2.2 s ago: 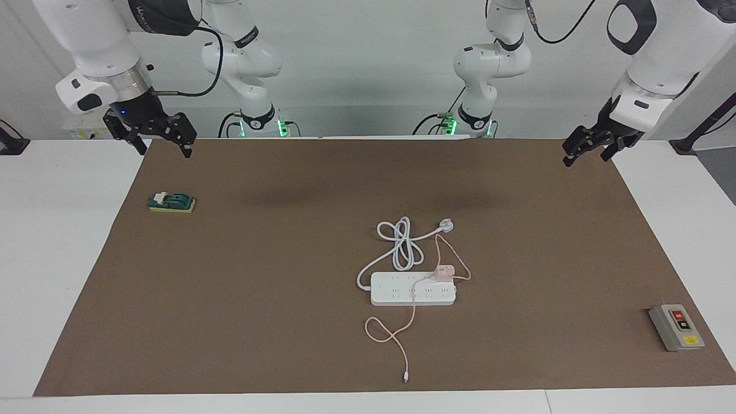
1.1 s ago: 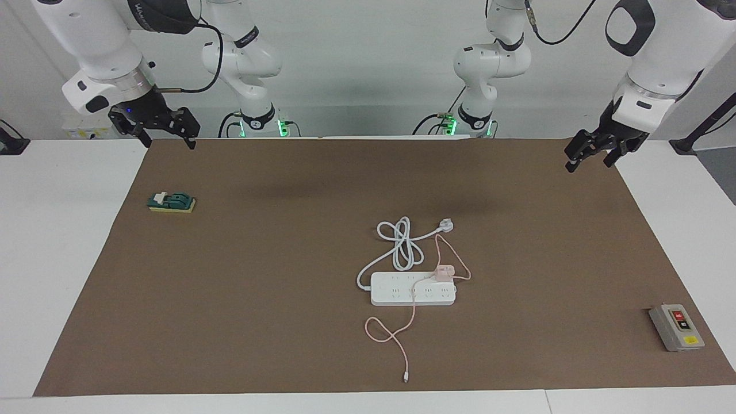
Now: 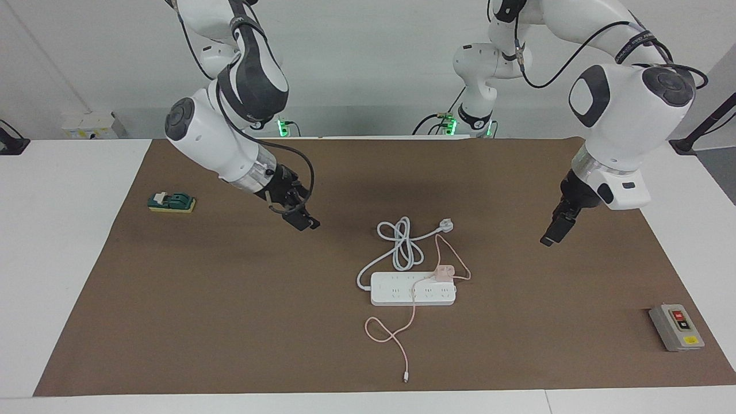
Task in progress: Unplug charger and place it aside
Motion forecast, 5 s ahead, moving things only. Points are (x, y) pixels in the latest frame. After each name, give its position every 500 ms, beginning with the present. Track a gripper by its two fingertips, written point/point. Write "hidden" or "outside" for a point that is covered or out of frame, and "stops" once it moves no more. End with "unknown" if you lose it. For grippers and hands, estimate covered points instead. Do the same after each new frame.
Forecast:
pink charger with cable: (444, 273) (444, 273) (444, 273) (444, 273) (444, 273) (444, 273) (444, 273) (444, 273) (444, 273) (456, 267) (514, 248)
robot's left gripper: (548, 242)/(559, 216) (549, 246)/(544, 215) (527, 267)/(512, 233) (477, 295)/(465, 262) (459, 299)/(448, 267) (451, 294)/(441, 264) (452, 289)/(444, 259) (444, 282)/(441, 269) (445, 281)/(442, 272) (454, 277)/(451, 267) (510, 251)/(507, 241)
robot's right gripper: (307, 196)/(315, 224) (350, 222)/(352, 255) (372, 241)/(375, 274) (378, 257)/(384, 288) (381, 261)/(389, 291) (381, 264)/(390, 294) (379, 268)/(388, 298) (381, 273)/(389, 303) stops

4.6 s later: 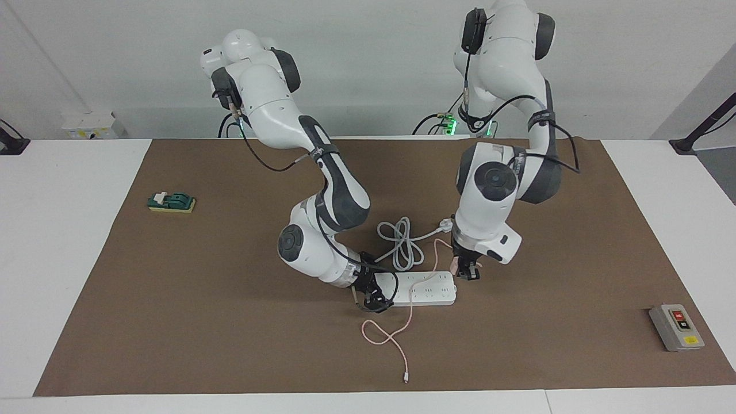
pink charger with cable: (460, 266) (524, 244) (584, 229) (612, 220) (590, 232) (560, 248) stops
robot's left gripper: (462, 274)/(459, 264) (520, 249)/(518, 238) (584, 238)/(585, 229) (616, 225)/(618, 216) (588, 231)/(593, 221) (593, 234)/(606, 209) (598, 218)/(619, 198) (583, 176)/(615, 166) (568, 160)/(603, 153) (564, 153)/(600, 148) (568, 158)/(605, 153)
robot's right gripper: (383, 275)/(390, 303) (382, 275)/(390, 303) (382, 273)/(390, 303) (345, 245)/(352, 278) (292, 223)/(318, 242) (223, 201)/(260, 205) (178, 171)/(222, 165) (164, 153)/(206, 150) (155, 152)/(198, 151) (157, 144)/(200, 145) (157, 144)/(200, 145)

